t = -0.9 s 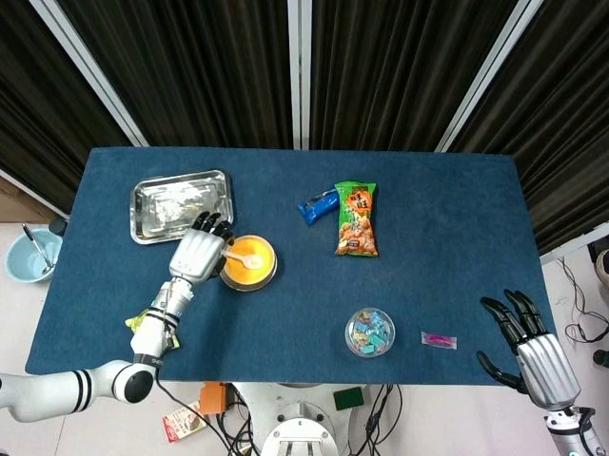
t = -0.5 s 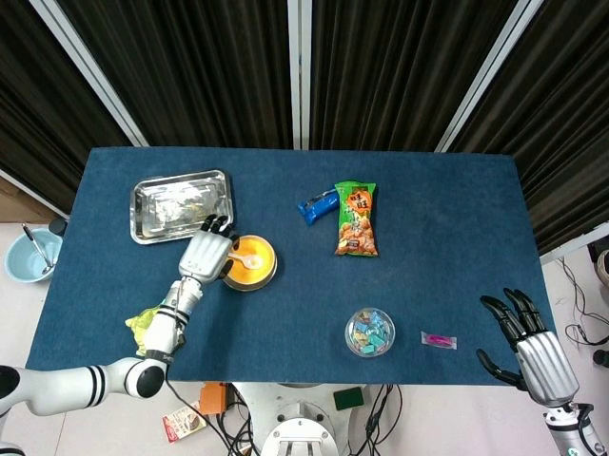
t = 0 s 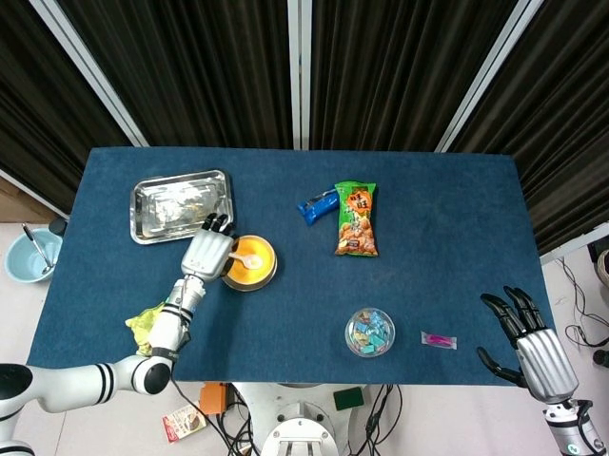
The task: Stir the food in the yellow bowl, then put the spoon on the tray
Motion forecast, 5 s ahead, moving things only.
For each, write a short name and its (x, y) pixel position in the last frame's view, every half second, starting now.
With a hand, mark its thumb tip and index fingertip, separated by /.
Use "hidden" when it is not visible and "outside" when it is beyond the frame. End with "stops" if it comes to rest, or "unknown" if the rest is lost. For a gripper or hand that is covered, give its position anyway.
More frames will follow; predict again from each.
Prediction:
white plastic spoon: (243, 258) (242, 257) (237, 258) (231, 251) (231, 248) (233, 247) (233, 250) (225, 252) (217, 249) (222, 245) (228, 249)
left robot hand: (232, 258)/(238, 238) (232, 256)/(236, 238) (226, 255)/(231, 234) (225, 248)/(227, 228) (225, 245)/(232, 224) (226, 245)/(234, 226) (227, 247)/(234, 230) (221, 250)/(230, 237) (214, 248)/(224, 235) (217, 245)/(220, 227) (222, 250)/(228, 228)

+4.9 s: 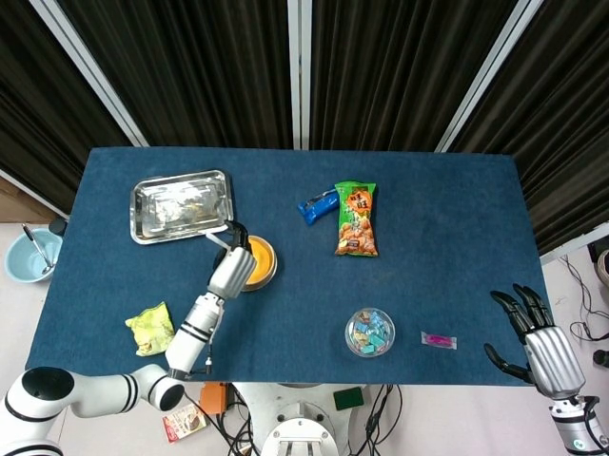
white plastic spoon: (226, 248) (233, 252) (225, 250) (218, 247) (218, 240) (226, 243) (223, 241) (221, 241) (219, 236) (203, 225) (157, 217)
left robot hand: (222, 250)/(226, 226) (226, 250)/(233, 236) (220, 249)/(229, 235) (215, 247)/(223, 231) (214, 240)/(217, 222) (221, 242)/(226, 226) (218, 241)/(222, 224) (217, 242)/(219, 225) (215, 238)/(220, 223) (197, 227)/(202, 210) (162, 219)/(157, 197)

